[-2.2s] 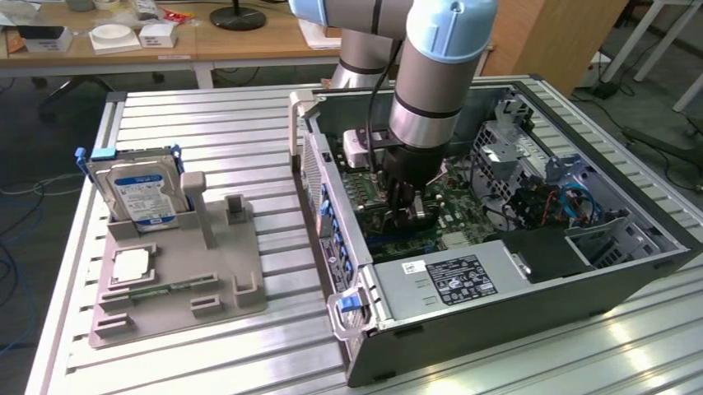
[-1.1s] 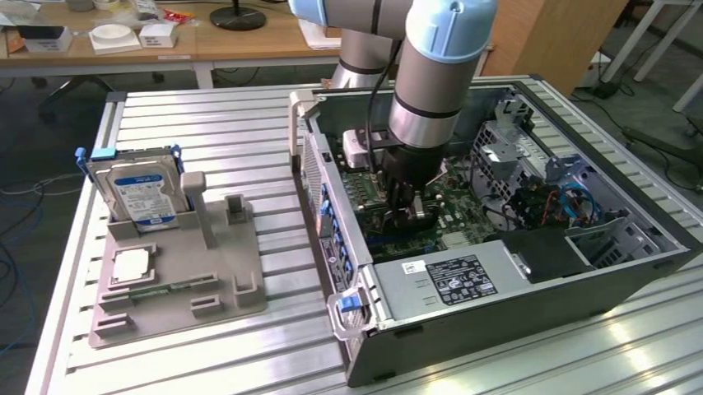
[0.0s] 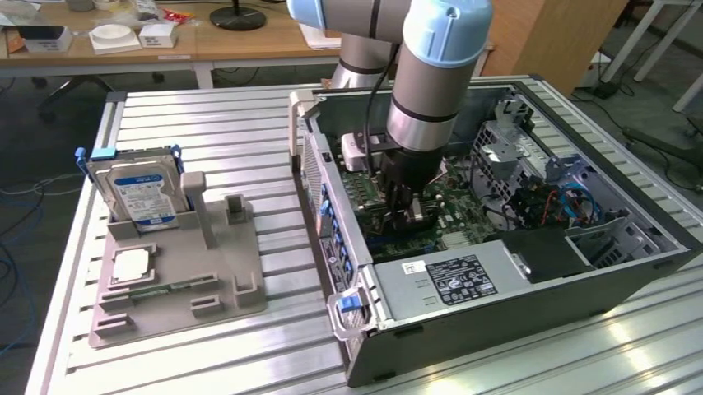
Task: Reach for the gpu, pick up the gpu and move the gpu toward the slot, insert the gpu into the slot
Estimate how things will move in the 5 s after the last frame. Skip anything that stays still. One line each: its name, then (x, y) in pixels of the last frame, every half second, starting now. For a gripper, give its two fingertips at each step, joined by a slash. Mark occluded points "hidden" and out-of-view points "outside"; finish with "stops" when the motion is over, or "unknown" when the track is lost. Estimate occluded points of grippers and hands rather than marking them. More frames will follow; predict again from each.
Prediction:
gripper: (389, 225)/(393, 235) (389, 225)/(393, 235) (389, 225)/(393, 235) (389, 226)/(392, 236) (389, 227)/(392, 236) (389, 227)/(392, 236) (389, 226)/(392, 236) (389, 223)/(393, 236) (390, 217)/(395, 231) (393, 210)/(398, 223) (395, 203)/(400, 216)

